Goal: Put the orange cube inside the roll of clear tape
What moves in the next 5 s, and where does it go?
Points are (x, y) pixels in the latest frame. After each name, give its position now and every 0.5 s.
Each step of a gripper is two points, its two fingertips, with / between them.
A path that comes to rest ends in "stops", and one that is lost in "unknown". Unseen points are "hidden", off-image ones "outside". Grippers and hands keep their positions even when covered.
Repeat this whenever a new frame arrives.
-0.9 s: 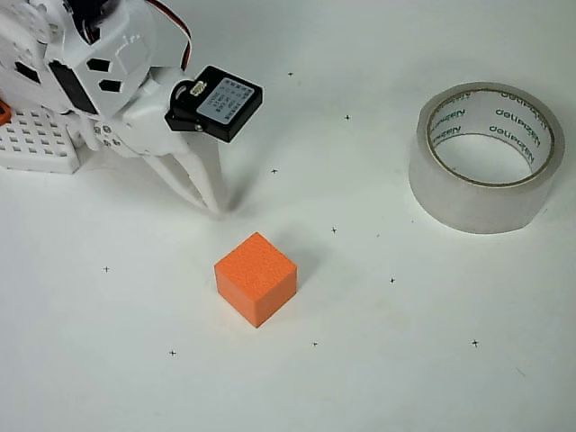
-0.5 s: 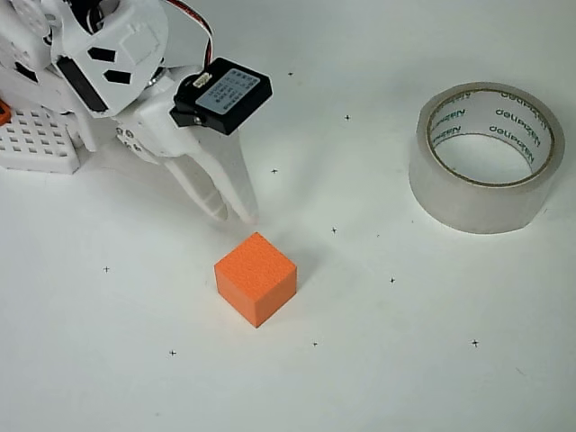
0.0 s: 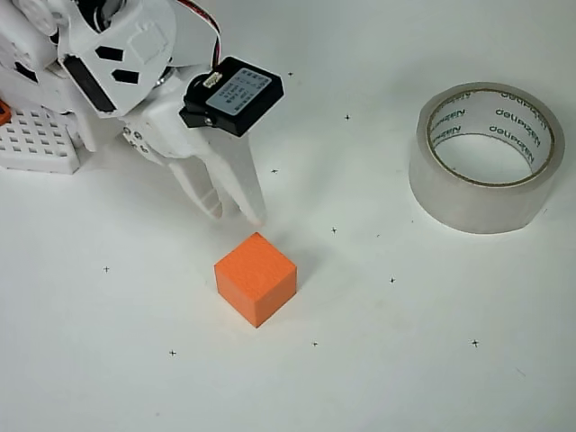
orange cube: (256, 279) (256, 279) (256, 279) (256, 279) (257, 280) (275, 278) (335, 234) (392, 179) (448, 116) (483, 78) (490, 121)
white robot gripper: (218, 218)/(261, 225) (215, 222)/(274, 237) (219, 233)/(292, 256) (221, 253)/(298, 283) (222, 269)/(295, 302) (241, 268)/(306, 297) (296, 232)/(370, 246) (353, 185)/(429, 185) (411, 131)/(484, 116) (448, 99)/(520, 75) (439, 104)/(526, 74)

